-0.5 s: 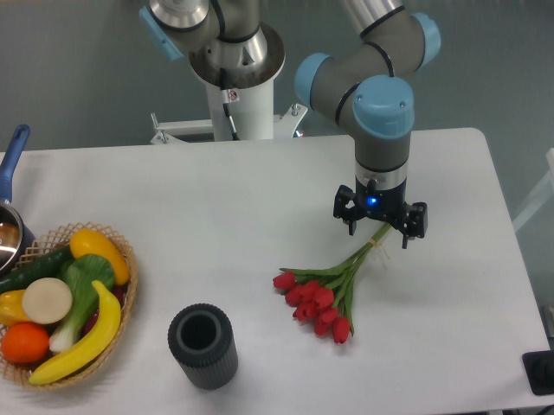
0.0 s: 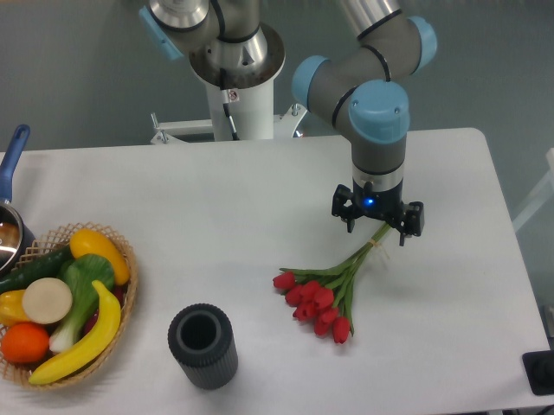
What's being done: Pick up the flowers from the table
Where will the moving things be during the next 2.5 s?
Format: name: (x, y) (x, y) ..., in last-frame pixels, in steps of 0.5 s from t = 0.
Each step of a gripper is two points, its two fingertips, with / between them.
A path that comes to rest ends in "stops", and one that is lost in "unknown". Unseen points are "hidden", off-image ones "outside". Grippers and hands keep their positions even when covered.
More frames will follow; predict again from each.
bunch of red tulips: (336, 280) (336, 280) (336, 280) (335, 279) (333, 277) (357, 264)
gripper: (404, 241)/(356, 229) (381, 241)/(337, 228) (361, 263)/(320, 245) (361, 270)/(320, 252) (345, 274)/(330, 266) (357, 258)/(357, 258)

